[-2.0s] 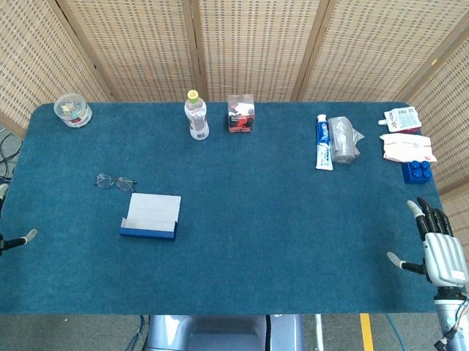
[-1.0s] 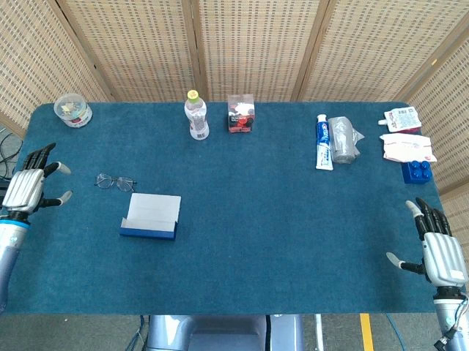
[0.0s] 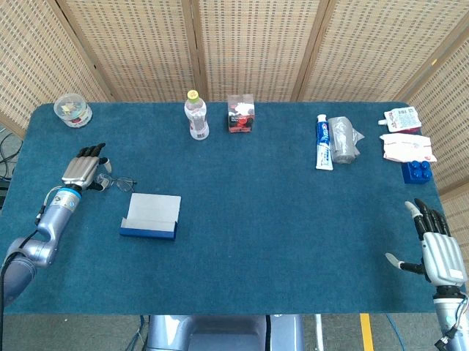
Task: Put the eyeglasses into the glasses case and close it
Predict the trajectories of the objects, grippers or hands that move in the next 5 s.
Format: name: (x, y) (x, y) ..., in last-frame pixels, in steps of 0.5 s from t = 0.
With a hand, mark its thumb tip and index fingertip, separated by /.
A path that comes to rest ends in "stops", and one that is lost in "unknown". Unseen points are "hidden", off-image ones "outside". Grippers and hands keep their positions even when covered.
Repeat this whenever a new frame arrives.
thin-framed eyeglasses: (115, 183) (115, 183) (115, 183) (116, 184) (117, 179) (122, 178) (138, 195) (145, 205) (149, 213) (153, 218) (154, 220)
left robot hand: (107, 181)/(110, 171) (112, 181)/(114, 173) (114, 181)/(116, 175) (115, 182)/(116, 178) (115, 179)/(116, 175) (120, 178)/(121, 174) (135, 194)/(136, 191) (140, 205)/(142, 202) (145, 213)/(146, 210) (148, 217)/(150, 215) (150, 218)/(153, 212)

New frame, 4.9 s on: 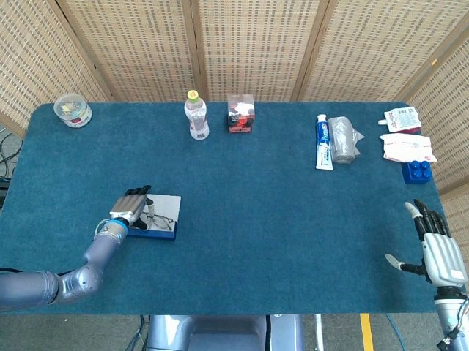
thin-framed eyeglasses: (154, 220) (153, 220) (152, 219) (152, 219) (152, 219) (152, 219) (146, 220) (127, 216) (112, 210) stops
blue glasses case with white lining: (151, 216) (151, 216) (151, 216) (151, 216) (151, 216) (151, 216) (146, 216) (130, 212) (117, 207) stops
left robot hand: (150, 219)/(152, 216) (148, 215)/(158, 198) (141, 203)/(160, 186) (160, 220)/(181, 204) (180, 234)/(203, 224) (178, 244)/(202, 235) (168, 254)/(192, 246) (139, 257)/(163, 248) (103, 250)/(128, 238) (61, 218)/(85, 201) (59, 193)/(75, 172)

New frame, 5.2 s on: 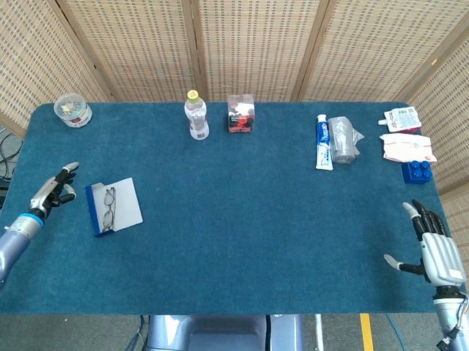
thin-framed eyeglasses: (109, 208) (113, 211) (124, 220) (130, 224) (130, 224) (130, 224) (134, 231) (141, 246) stops
blue glasses case with white lining: (114, 206) (119, 209) (130, 219) (135, 224) (135, 224) (135, 224) (138, 233) (141, 251) stops
left robot hand: (66, 186)/(78, 164) (85, 189)/(99, 168) (112, 191)/(128, 171) (138, 200)/(156, 179) (130, 195)/(148, 171) (120, 195)/(136, 174) (139, 208)/(157, 187) (161, 238)/(186, 220) (160, 247)/(184, 220) (147, 258)/(165, 215) (140, 258)/(158, 217)

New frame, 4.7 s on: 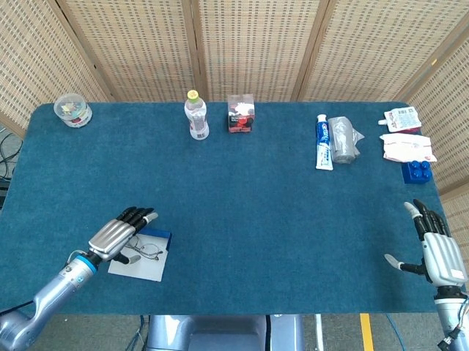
thin-framed eyeglasses: (142, 248) (142, 248) (142, 248) (143, 246) (143, 241) (143, 239) stops
left robot hand: (140, 257)/(158, 215) (140, 259)/(159, 218) (144, 260)/(163, 221) (146, 253)/(165, 215) (141, 251)/(160, 212) (133, 264)/(150, 223) (124, 275)/(136, 249) (122, 282)/(132, 265) (125, 282)/(134, 264) (127, 279)/(136, 263) (127, 275)/(136, 261)

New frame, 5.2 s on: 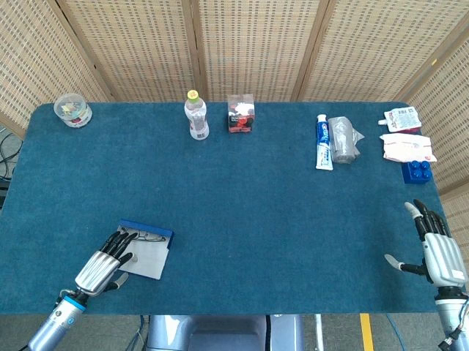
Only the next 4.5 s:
thin-framed eyeglasses: (144, 236) (147, 234) (147, 234) (139, 250) (130, 258) hidden hidden hidden hidden hidden
blue glasses case with white lining: (141, 249) (144, 245) (144, 242) (138, 252) (130, 260) stops
left robot hand: (128, 273)/(136, 260) (126, 265)/(136, 255) (127, 257)/(135, 253) (120, 257)/(127, 254) (111, 256)/(120, 247) (122, 253)/(128, 251) (123, 251)/(139, 224) (115, 263)/(131, 216) (118, 268)/(147, 230) (121, 268)/(141, 243)

